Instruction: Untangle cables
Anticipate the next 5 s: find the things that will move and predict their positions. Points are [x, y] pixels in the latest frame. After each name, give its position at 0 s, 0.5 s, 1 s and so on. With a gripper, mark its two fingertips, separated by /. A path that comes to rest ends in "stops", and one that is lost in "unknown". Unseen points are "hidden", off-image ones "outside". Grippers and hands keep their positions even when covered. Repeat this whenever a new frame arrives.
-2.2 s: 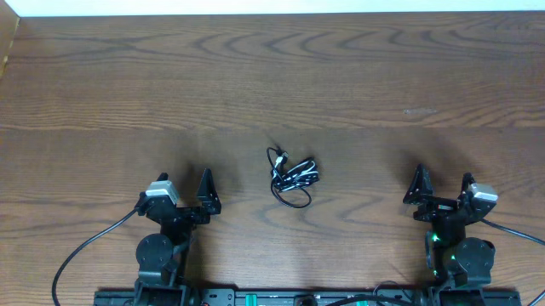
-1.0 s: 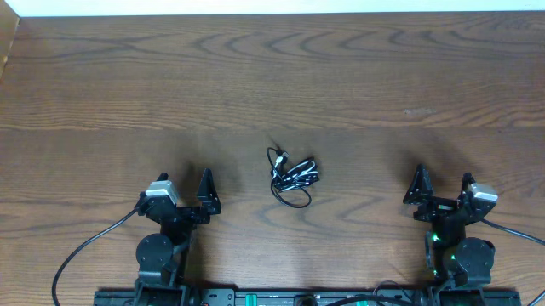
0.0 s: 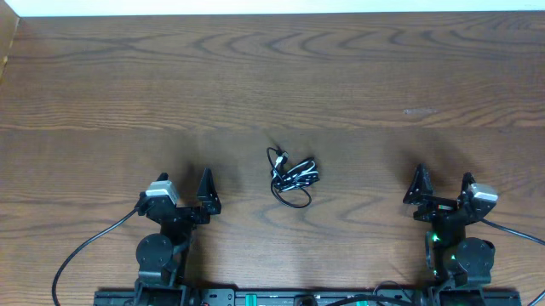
robot's left gripper: [167, 174]/[208, 171] [167, 174]/[208, 171] [167, 174]/[208, 171] [167, 174]/[208, 171] [167, 174]/[208, 171] [162, 174]/[203, 169] [162, 175]/[203, 170] [162, 175]/[203, 170] [162, 175]/[203, 170] [163, 168]/[207, 169] [162, 141]/[213, 144]

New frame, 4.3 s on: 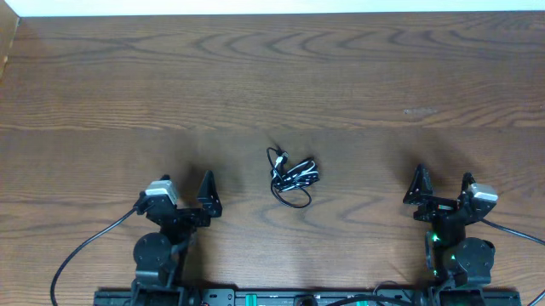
black cable: [292, 178] [292, 178] [292, 178] [292, 178] [292, 178] [292, 178] [292, 178] [299, 184] [307, 192] [303, 196] [303, 196]
white cable: [295, 175] [295, 175] [295, 175] [295, 175] [295, 175] [295, 175] [295, 175] [302, 180] [311, 186] stops
robot's left gripper: [170, 175]/[211, 173] [157, 153]/[206, 156] [175, 135]/[224, 135] [211, 135]/[245, 129] [232, 153]/[261, 148] [234, 160]/[265, 156] [263, 160]/[265, 160] [277, 171]/[297, 173] [295, 182]/[314, 186] [283, 190]/[304, 195] [259, 154]/[287, 156]

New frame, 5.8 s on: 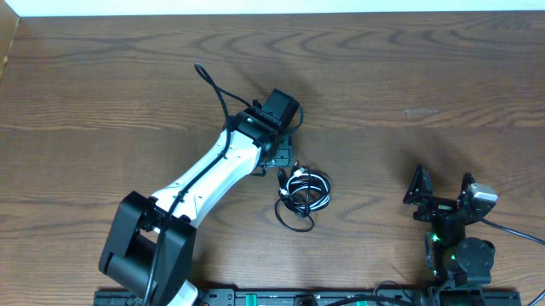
black cable: [303, 196] [303, 196] [303, 196] [303, 196] [303, 196] [303, 196] [303, 196] [304, 204] [306, 209] stops
white cable: [307, 189] [307, 189] [307, 189] [307, 189] [307, 189] [307, 189] [307, 189] [309, 196] [311, 199] stops
robot's left gripper: [254, 154]/[282, 156] [254, 154]/[282, 155] [253, 154]/[283, 155] [252, 154]/[284, 155] [266, 157]/[279, 157] [263, 164]/[288, 162] [269, 186]/[295, 184] [275, 208]/[301, 207] [282, 202]/[307, 200] [286, 193]/[311, 193] [284, 186]/[309, 186]

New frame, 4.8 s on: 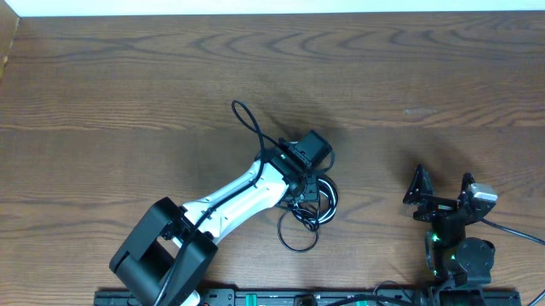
black cable: [308, 208] [308, 208] [308, 208] [308, 208] [308, 208] [305, 210] [308, 211] [302, 181] [300, 178] [300, 184] [300, 184]
white cable: [313, 199] [313, 199] [313, 199] [313, 199] [313, 199] [308, 199] [314, 201] [308, 172] [306, 169] [304, 174] [304, 174]
robot's left gripper: [286, 193]/[311, 192] [285, 178]/[309, 177] [284, 177]/[309, 176] [284, 177]/[309, 176] [276, 194]/[301, 194] [265, 196]/[288, 192] [288, 206]/[295, 206] [285, 175]/[288, 175] [287, 168]/[290, 168] [278, 156]/[300, 156] [279, 183]/[287, 183]
robot's right gripper: [421, 165]/[464, 174] [421, 165]/[464, 174] [421, 165]/[464, 174] [421, 165]/[464, 174] [421, 165]/[464, 174] [421, 165]/[464, 174] [421, 165]/[464, 174] [421, 165]/[464, 174] [421, 165]/[464, 174] [403, 169]/[440, 171] [378, 169]/[405, 174]

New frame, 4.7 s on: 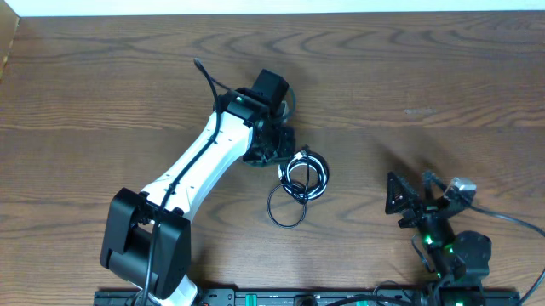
robot's left gripper: [280, 161]/[290, 160] [283, 192]/[290, 192] [282, 192]/[293, 190] [275, 198]/[296, 192] [277, 195]/[298, 188] [277, 195]/[298, 188] [277, 195]/[298, 188] [284, 192]/[296, 187] [290, 195]/[299, 192] [293, 200]/[301, 196] [297, 202]/[299, 202]
robot's right gripper: [391, 173]/[423, 174] [363, 164]/[388, 170] [350, 179]/[359, 187] [340, 185]/[350, 193] [325, 178]/[338, 186] [315, 175]/[327, 183] [317, 179]/[323, 182] [320, 181]/[321, 182] stops

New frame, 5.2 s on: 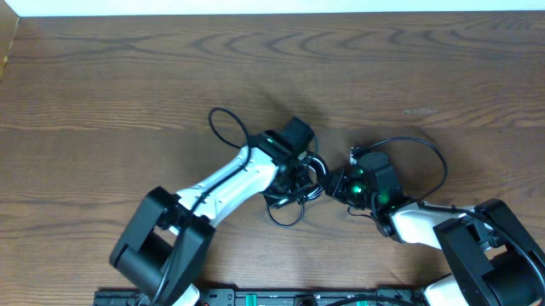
black cable: [299, 184] [294, 171] [292, 170] [291, 165] [291, 158] [292, 151] [287, 151] [288, 154] [290, 159] [301, 165] [322, 171]
white cable: [304, 174] [305, 171] [304, 170] [304, 168] [304, 167] [304, 166] [295, 170] stops
robot's left gripper: [296, 197]/[298, 196] [289, 155]/[290, 154] [279, 141]/[280, 140] [276, 139]/[277, 138] [278, 111]/[279, 110] [269, 87]/[270, 87] [268, 91]/[269, 91] [272, 95]/[273, 95] [277, 113]/[278, 113] [349, 140]/[350, 140] [381, 163]/[382, 163]
robot's right gripper: [321, 181]/[321, 181] [321, 181]/[321, 181] [321, 181]/[321, 181] [321, 181]/[321, 181] [321, 181]/[321, 181] [321, 181]/[321, 181] [311, 175]/[313, 175] [323, 162]/[327, 163] [337, 180]/[344, 185] [359, 171]/[364, 175] [385, 186]/[385, 187]

